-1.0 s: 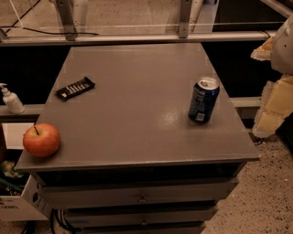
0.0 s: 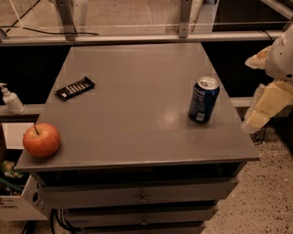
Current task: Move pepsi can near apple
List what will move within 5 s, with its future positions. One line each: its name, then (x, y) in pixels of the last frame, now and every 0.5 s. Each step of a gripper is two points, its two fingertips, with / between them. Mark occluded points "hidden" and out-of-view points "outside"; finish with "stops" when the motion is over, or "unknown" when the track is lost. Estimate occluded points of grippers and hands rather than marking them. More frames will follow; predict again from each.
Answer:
blue pepsi can: (204, 100) (204, 100) (204, 100) (203, 98) (203, 94) (202, 93) (195, 95) (187, 97) (171, 98) (143, 110) (115, 121)
robot gripper: (245, 129)/(246, 63) (228, 127)/(230, 71) (213, 128)/(215, 80) (203, 116)/(207, 88) (203, 107)/(207, 89) (202, 105)/(206, 87) (194, 108)/(199, 89) (187, 110)/(191, 91) (170, 112)/(176, 92) (143, 125)/(147, 103) (116, 136)/(120, 112)

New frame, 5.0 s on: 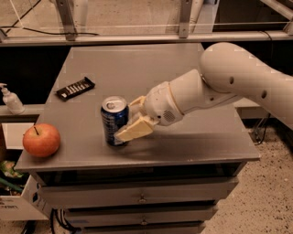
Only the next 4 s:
blue pepsi can: (115, 121) (92, 120) (79, 121) (74, 122) (75, 123) (76, 123) (76, 124) stops
robot gripper: (116, 136)/(120, 112) (93, 137)/(98, 111) (81, 138)/(86, 112) (77, 139)/(81, 113) (78, 139)/(82, 114) (80, 140)/(83, 115) (81, 145)/(83, 114) (83, 153)/(83, 112) (90, 158)/(92, 101)

